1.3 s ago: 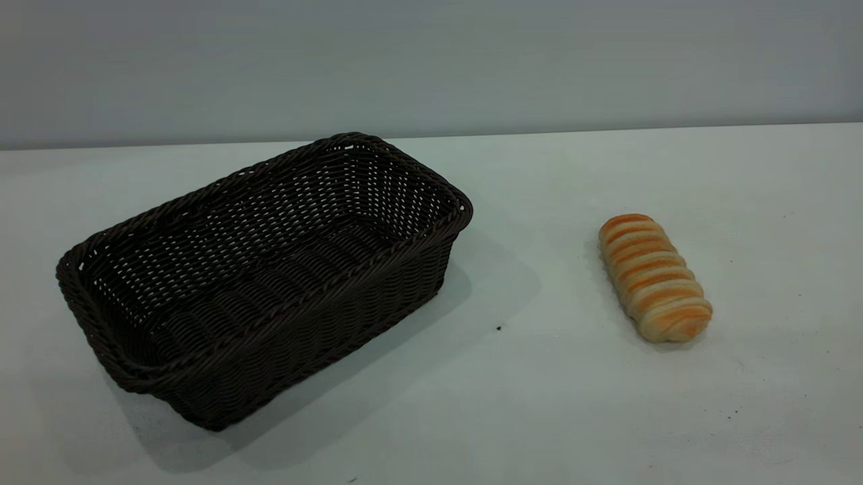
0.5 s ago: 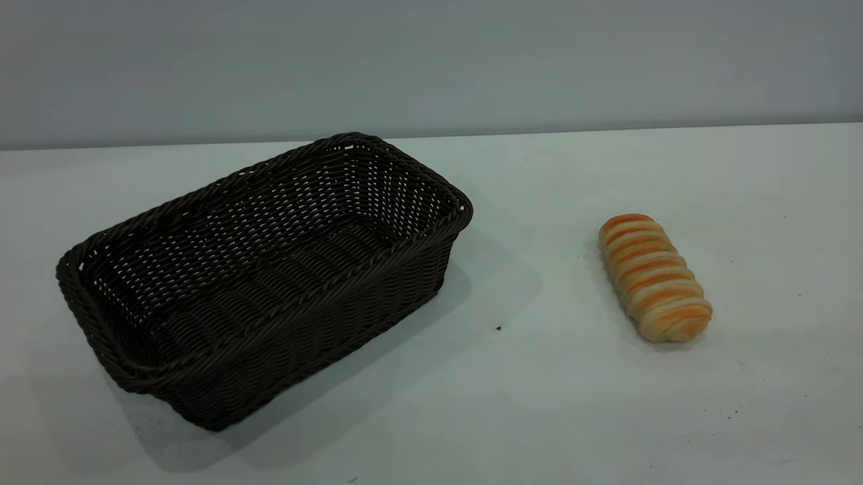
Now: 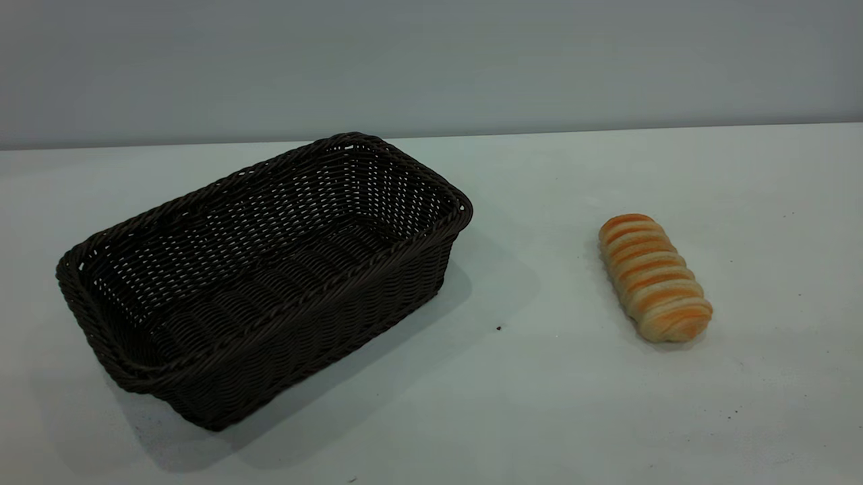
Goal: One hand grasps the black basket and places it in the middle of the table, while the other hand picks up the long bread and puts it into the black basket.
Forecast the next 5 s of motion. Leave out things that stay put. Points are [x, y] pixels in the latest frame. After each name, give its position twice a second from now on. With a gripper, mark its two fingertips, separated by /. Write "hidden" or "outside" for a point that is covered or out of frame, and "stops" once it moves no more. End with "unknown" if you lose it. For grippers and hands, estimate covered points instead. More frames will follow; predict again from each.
black wicker basket: [266, 278] [266, 278] [266, 278] [266, 278] [266, 278] [266, 278] [271, 273] [277, 266] [289, 260] [326, 263] [363, 266]
robot's left gripper: outside outside outside outside outside/[58, 227] [19, 299]/[92, 262] [91, 354]/[151, 316] [127, 386]/[178, 351] [160, 338]/[176, 328] [191, 251]/[207, 249] [219, 302]/[233, 299]

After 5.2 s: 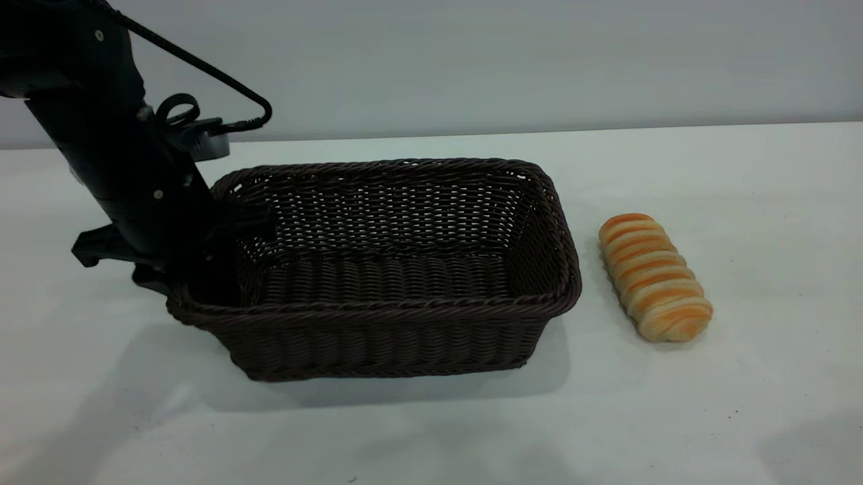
long striped bread: [655, 278] [655, 278] [655, 278] [655, 278] [656, 151] [522, 213] [500, 256] [510, 257] stops
robot's left gripper: [211, 303]/[237, 300] [106, 171]/[164, 176] outside outside outside outside outside outside outside outside outside
robot's right gripper: outside outside [727, 160]/[767, 164] [645, 265]/[680, 256] [664, 197]/[668, 196] [480, 157]/[486, 156] [513, 37]/[547, 40] outside outside outside outside

